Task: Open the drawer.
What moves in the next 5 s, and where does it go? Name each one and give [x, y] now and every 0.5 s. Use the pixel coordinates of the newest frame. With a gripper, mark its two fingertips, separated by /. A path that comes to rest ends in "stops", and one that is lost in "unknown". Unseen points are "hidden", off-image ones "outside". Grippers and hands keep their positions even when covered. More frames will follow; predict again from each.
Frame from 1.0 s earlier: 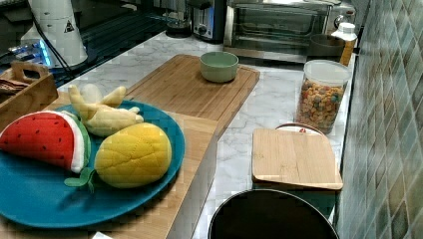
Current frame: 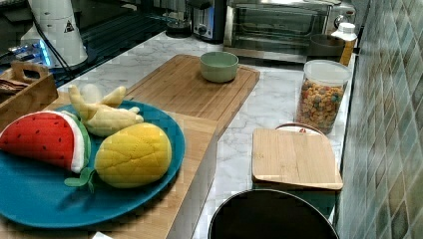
robot gripper: outside outside [149, 62]/[176, 53] [143, 70]/[169, 63] [131, 82]/[159, 78] [120, 95]/[148, 94] [121, 101]/[149, 102] [125, 106]/[154, 108] [128, 109]/[155, 112] [139, 102]/[163, 104] [157, 90]/[179, 90]

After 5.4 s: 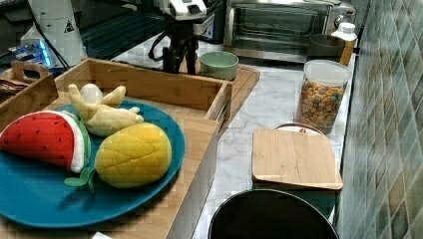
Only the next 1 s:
wooden drawer: [140, 103] [143, 99] [147, 96]
robot gripper: [171, 79]/[192, 79] [174, 76]/[192, 75] [177, 72]/[193, 72]

